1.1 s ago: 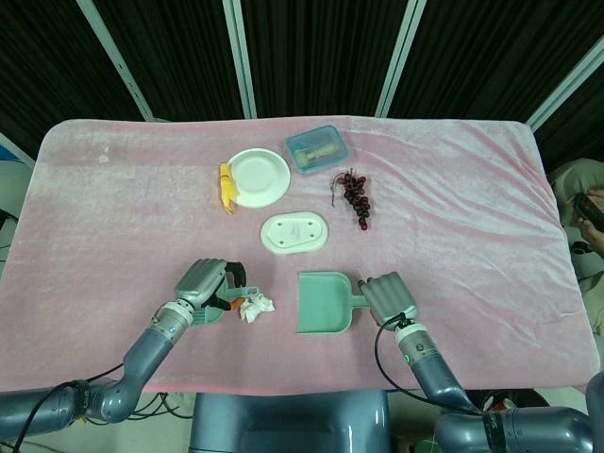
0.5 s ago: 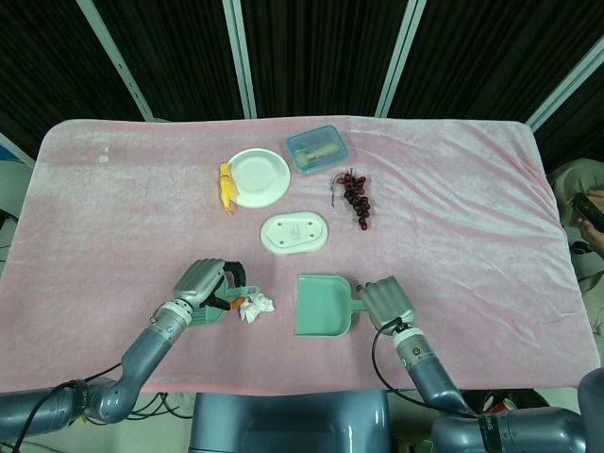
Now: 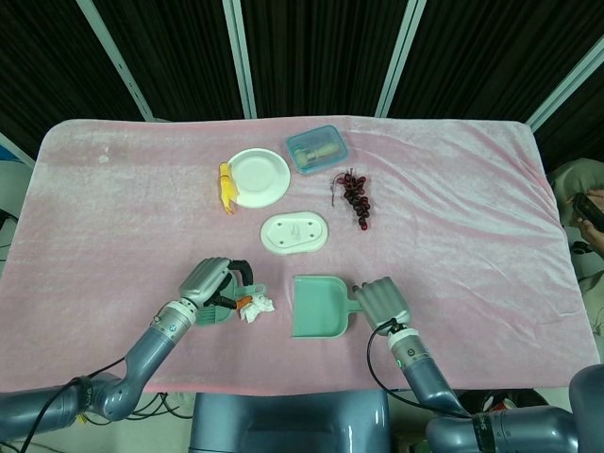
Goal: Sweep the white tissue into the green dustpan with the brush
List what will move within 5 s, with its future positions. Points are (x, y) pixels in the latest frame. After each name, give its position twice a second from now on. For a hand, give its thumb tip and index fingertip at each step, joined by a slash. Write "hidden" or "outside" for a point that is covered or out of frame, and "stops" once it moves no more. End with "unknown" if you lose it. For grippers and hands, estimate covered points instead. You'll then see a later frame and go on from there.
green hand brush: (223, 298) (238, 302) (272, 301) (306, 296) (289, 297) (297, 306) (332, 306) (325, 293) (283, 282) (247, 277) (226, 277)
green dustpan: (327, 307) (327, 301) (330, 297) (333, 302) (331, 307) (332, 308) (333, 310) (334, 311) (334, 312) (335, 313) (339, 315)
crumpled white tissue: (256, 307) (258, 307) hidden hidden hidden hidden hidden (327, 303) (325, 303) (326, 305) (329, 307)
left robot hand: (250, 298)/(250, 285) (264, 302)/(263, 290) (300, 302)/(299, 290) (331, 299)/(331, 285) (314, 299)/(313, 285) (322, 308)/(321, 295) (359, 310)/(359, 295) (351, 296)/(351, 282) (310, 284)/(309, 270) (274, 279)/(273, 265) (255, 277)/(253, 264)
right robot hand: (364, 308)/(355, 288) (364, 303)/(355, 281) (369, 299)/(360, 278) (372, 303)/(362, 282) (369, 309)/(360, 288) (370, 309)/(361, 287) (373, 312)/(363, 291) (373, 312)/(363, 291) (372, 314)/(363, 292) (374, 315)/(365, 294) (377, 315)/(368, 294)

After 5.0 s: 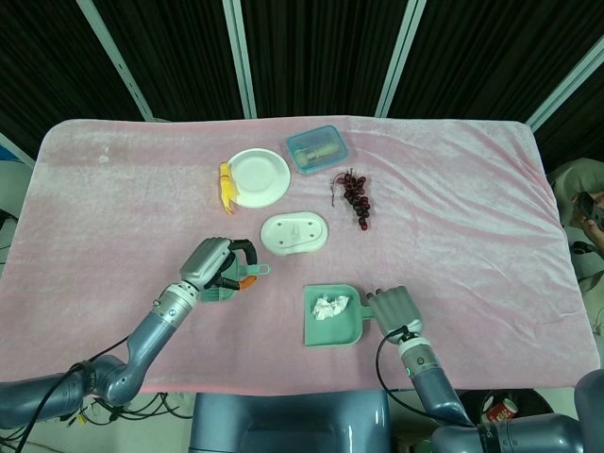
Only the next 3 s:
green hand brush: (226, 277) (216, 278) (192, 279) (173, 296) stops
left robot hand: (255, 277)/(253, 264) (246, 279)/(244, 267) (223, 285)/(222, 272) (203, 300)/(203, 285) (195, 305)/(201, 274) (159, 312)/(164, 259) (113, 327)/(110, 258)
right robot hand: (377, 315)/(368, 294) (382, 316)/(370, 287) (390, 316)/(375, 282) (395, 318)/(379, 281) (405, 321)/(387, 277) (436, 328)/(424, 270) (466, 337)/(465, 271)

